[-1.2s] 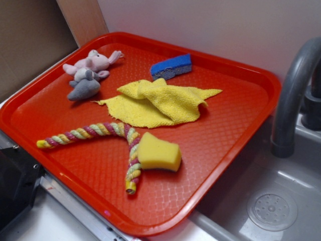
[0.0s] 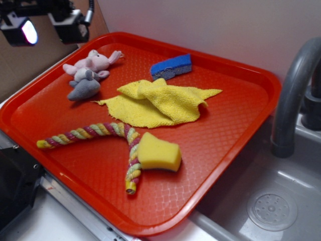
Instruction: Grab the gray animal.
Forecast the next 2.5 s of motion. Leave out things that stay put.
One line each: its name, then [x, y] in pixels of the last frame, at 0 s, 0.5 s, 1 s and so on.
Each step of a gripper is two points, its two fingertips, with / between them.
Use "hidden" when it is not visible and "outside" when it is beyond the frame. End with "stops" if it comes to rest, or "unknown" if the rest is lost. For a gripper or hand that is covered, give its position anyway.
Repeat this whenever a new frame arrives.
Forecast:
gray plush animal: [85, 85] [85, 85] [86, 85] [83, 70] [76, 44] [70, 24]
pink plush bunny: [93, 63] [93, 63] [94, 63] [96, 63] [100, 62] [103, 62]
robot's right gripper: [34, 38]/[74, 36] [60, 62]/[96, 57] [73, 84]/[106, 84] [79, 87]/[106, 88] [73, 62]/[100, 68] [73, 10]/[100, 16]

